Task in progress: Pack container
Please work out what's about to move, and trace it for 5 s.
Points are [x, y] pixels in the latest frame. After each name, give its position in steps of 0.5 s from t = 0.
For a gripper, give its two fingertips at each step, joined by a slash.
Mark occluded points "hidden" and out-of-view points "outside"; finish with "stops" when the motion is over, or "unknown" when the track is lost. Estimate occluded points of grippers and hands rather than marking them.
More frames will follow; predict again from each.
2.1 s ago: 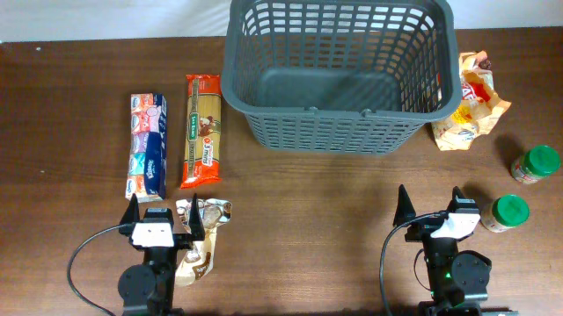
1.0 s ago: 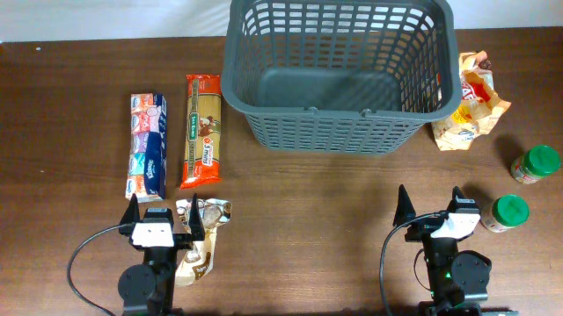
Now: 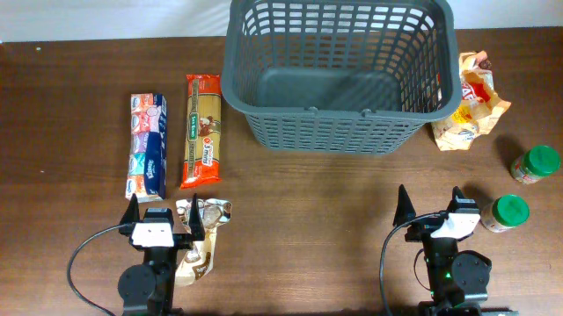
robot's right gripper: [405, 187]/[451, 188] [405, 187]/[451, 188] [401, 188]/[445, 188] [486, 185]/[546, 209] [528, 185]/outside outside outside outside [513, 179]/[545, 219] [508, 192]/[539, 231] [499, 196]/[530, 233]

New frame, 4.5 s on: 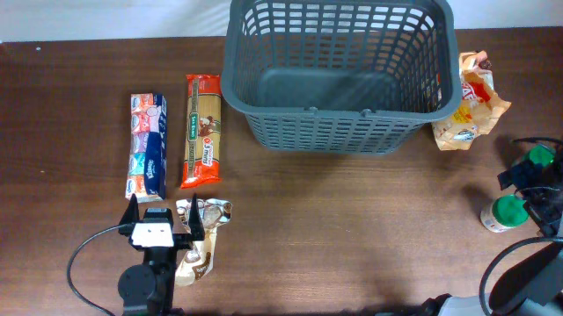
green-lidded jar with white label: [504, 213] [504, 213] [504, 213] [504, 213] [504, 213] [504, 213] [504, 213] [502, 212] [503, 211] [535, 183] [560, 70]
robot's right gripper: [508, 192]/[539, 231] [499, 196]/[530, 233] [492, 194]/[521, 230] [487, 198]/[515, 234] [488, 195]/[515, 231] [488, 194]/[515, 230] [483, 200]/[510, 235] [488, 206]/[505, 227] [491, 210]/[506, 228] [528, 176]/[546, 196] [560, 50]/outside

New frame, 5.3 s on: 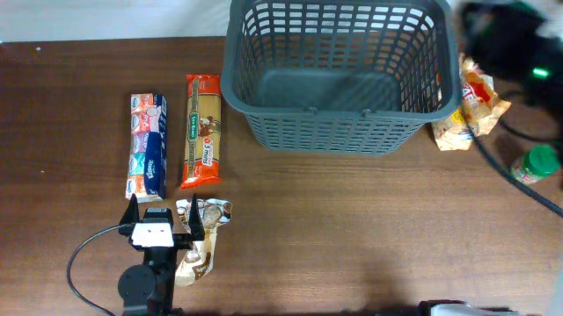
green-lidded jar with white label: hidden [375, 54] [364, 95] [375, 109] [379, 114] [380, 115] [381, 120] stops
robot's right gripper: [452, 11]/[480, 19] [367, 55]/[393, 55] [357, 93]/[379, 92] [365, 107]/[386, 107] [370, 112]/[392, 113] [370, 113]/[392, 114] [369, 121]/[395, 121] [362, 120]/[401, 120] [376, 51]/[425, 52] outside [547, 123]/outside

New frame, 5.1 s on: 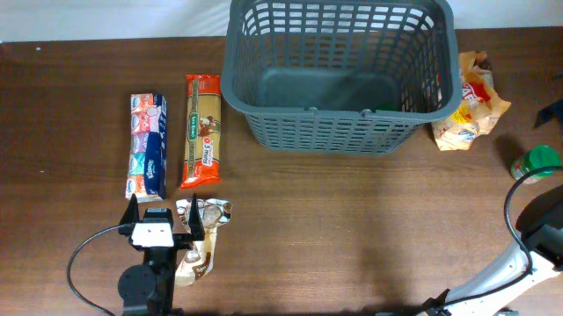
green-lidded jar with red label: [535, 165] [535, 165] [535, 165] [535, 165] [535, 165] [535, 165] [535, 165] [533, 165] [560, 127] hidden hidden
robot's right gripper: [539, 131]/outside [556, 151]/outside [546, 141]/outside [533, 145]/outside [525, 149]/[557, 181] [515, 156]/[546, 186] [512, 157]/[543, 187] [517, 162]/[536, 180] [558, 112]/outside outside outside

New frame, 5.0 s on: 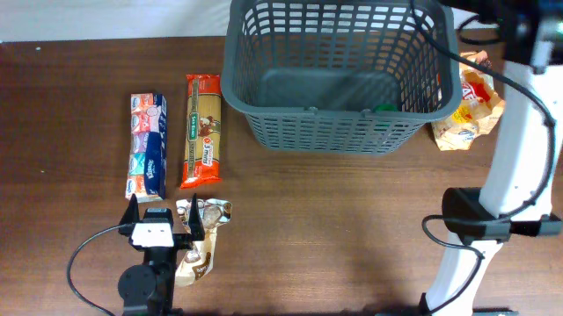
green-lidded jar with red label: hidden hidden [387, 51] [383, 76] [383, 90] [383, 94] stops
robot's right gripper: outside [389, 15]/[416, 20] [373, 55]/[399, 59] [370, 79]/[394, 82] [368, 95]/[392, 97] [368, 97]/[392, 99] [361, 97]/[400, 100] [373, 44]/[417, 48] [530, 21]/outside [502, 70]/[546, 79] [469, 77]/[510, 79]

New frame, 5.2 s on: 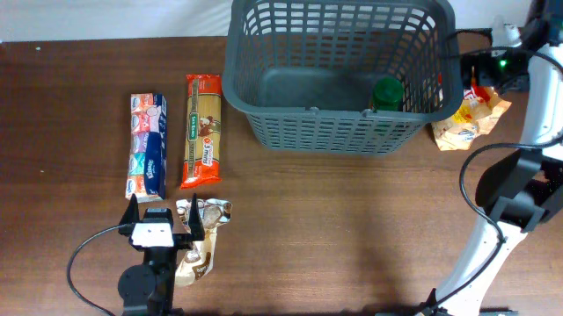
crumpled orange snack bag: [469, 103] [469, 103] [469, 103] [469, 103] [469, 102] [470, 100] [478, 92] [512, 57] [521, 26] [468, 13] [419, 12]
robot's right gripper: [454, 84]/[494, 84] [449, 97]/[487, 99] [445, 107]/[482, 110] [443, 112]/[479, 114] [442, 113]/[478, 115] [462, 112]/[466, 112] [467, 107]/[470, 108] [526, 59]/[529, 60] [539, 17]/[543, 18] [478, 4]/[482, 5] [402, 25]/[406, 26]

